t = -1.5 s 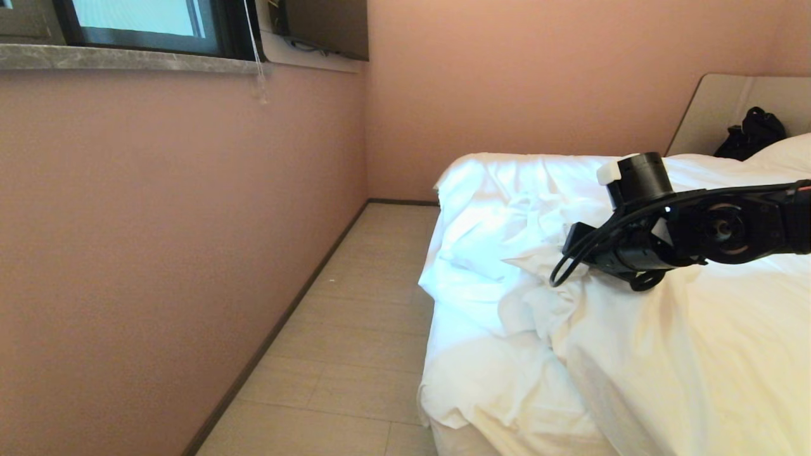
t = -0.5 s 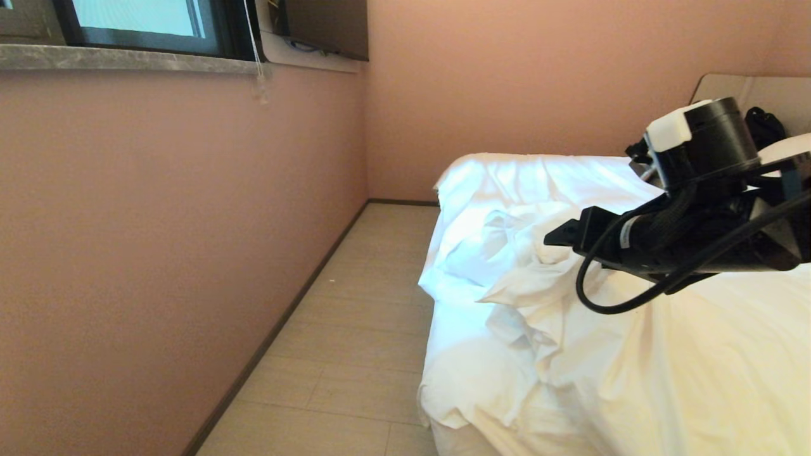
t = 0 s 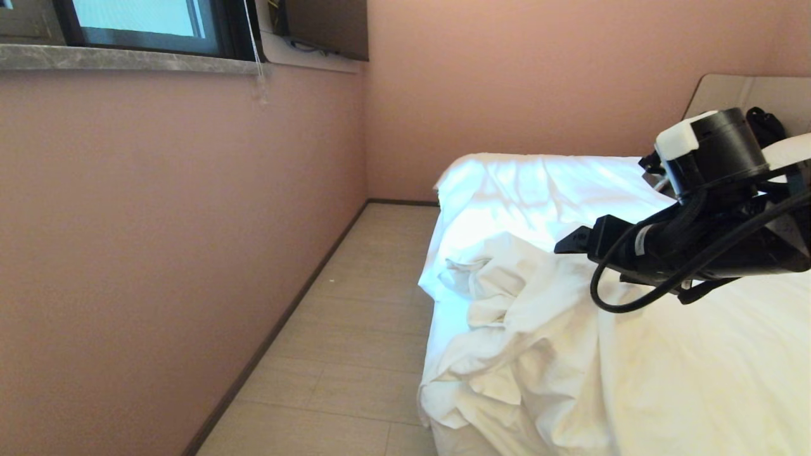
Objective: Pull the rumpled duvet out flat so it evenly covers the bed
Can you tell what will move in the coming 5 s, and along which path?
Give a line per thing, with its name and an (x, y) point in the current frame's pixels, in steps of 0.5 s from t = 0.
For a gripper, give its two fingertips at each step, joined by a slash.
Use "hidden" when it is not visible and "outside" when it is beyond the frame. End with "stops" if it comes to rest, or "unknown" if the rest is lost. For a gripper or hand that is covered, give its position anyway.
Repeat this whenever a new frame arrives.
robot's right gripper: (547, 245)/(610, 270) (537, 288)/(571, 300) (556, 291)/(557, 291) (571, 295)/(571, 295) (570, 304)/(570, 304) (581, 283)/(581, 283) (584, 278)/(617, 290) (652, 262)/(701, 284) outside outside outside

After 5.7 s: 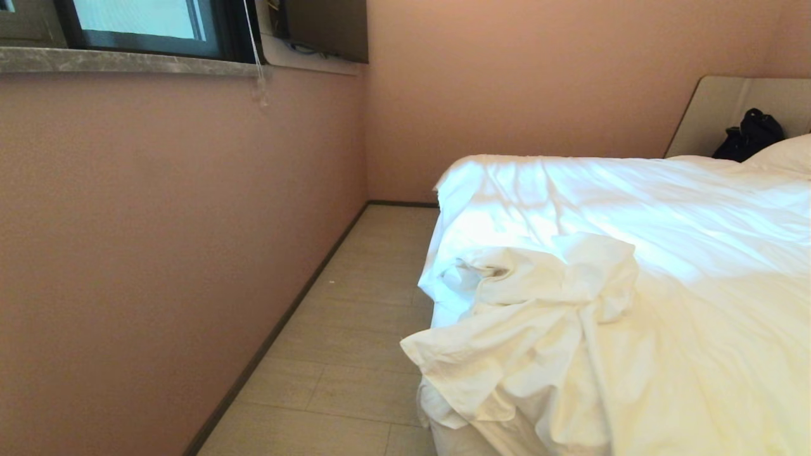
robot's left gripper: outside outside outside outside outside outside outside outside outside outside (168, 426)/(169, 427)

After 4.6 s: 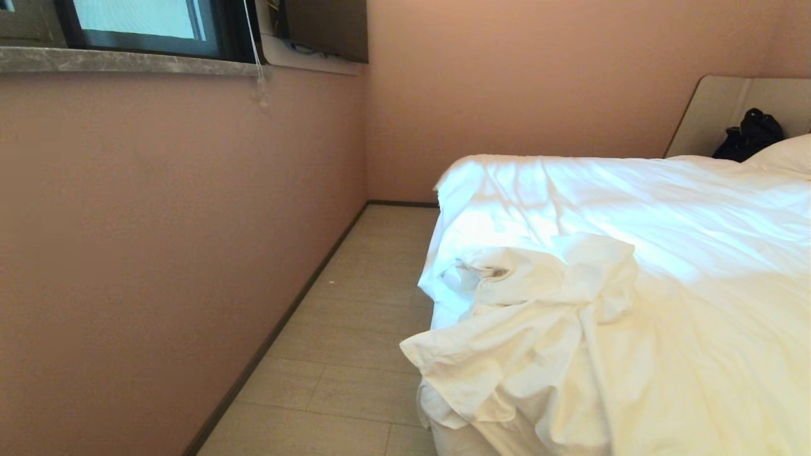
robot's left gripper: outside (184, 414)/(185, 415) (246, 377)/(247, 377) (298, 357)/(299, 357) (332, 347)/(349, 345) (375, 343)/(402, 347) (396, 343)/(428, 348) (415, 337)/(448, 344) (436, 344)/(473, 351) (451, 363)/(492, 375) (465, 366)/(478, 370)

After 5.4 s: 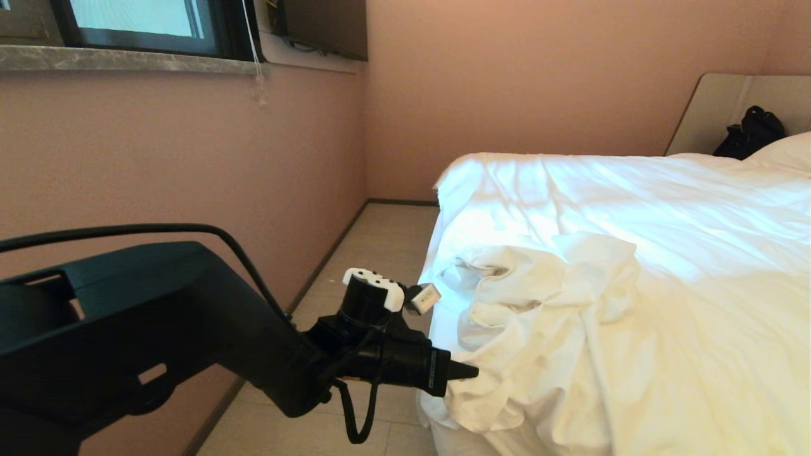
white duvet: (623, 304) (620, 305) (607, 311) (587, 318) (579, 321) (578, 322) (574, 322) stops
robot's left gripper: (469, 366)/(471, 366) (434, 366)/(436, 366) (362, 360)/(364, 361) (291, 380)/(293, 380) (244, 425)/(246, 425) outside outside outside outside outside outside

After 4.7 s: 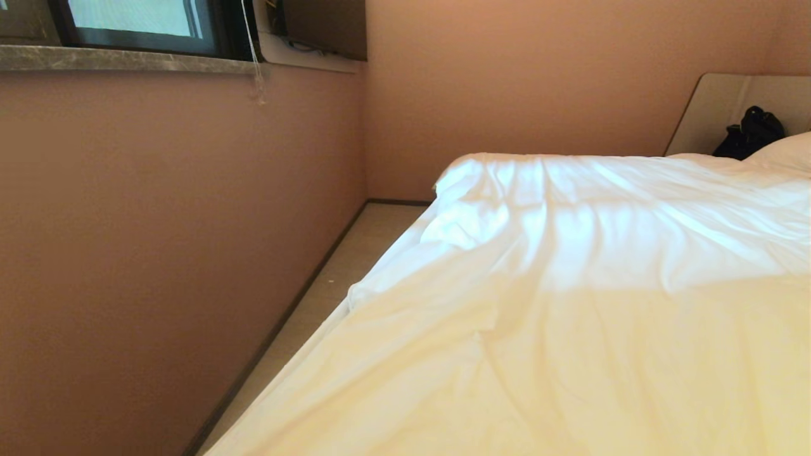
white duvet: (569, 320) (571, 320) (601, 313) stops
robot's left gripper: outside outside outside outside outside (195, 365)/(238, 360) (305, 295)/(306, 294) (366, 264)/(368, 264) (395, 258)/(396, 258) (400, 258)/(422, 260) (413, 266)/(446, 276)

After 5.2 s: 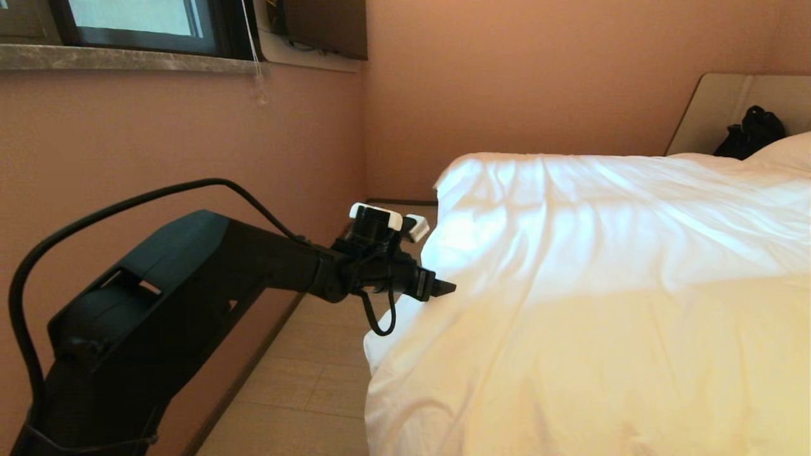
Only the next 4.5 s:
robot's left gripper: (415, 269)/(450, 282) (422, 271)/(458, 288) (429, 275)/(447, 283) (428, 278)/(429, 278) (390, 260)/(391, 260) (365, 247)/(366, 247) (360, 255)/(362, 256) (350, 259)/(372, 263) (330, 246)/(367, 248) (210, 234)/(266, 225)

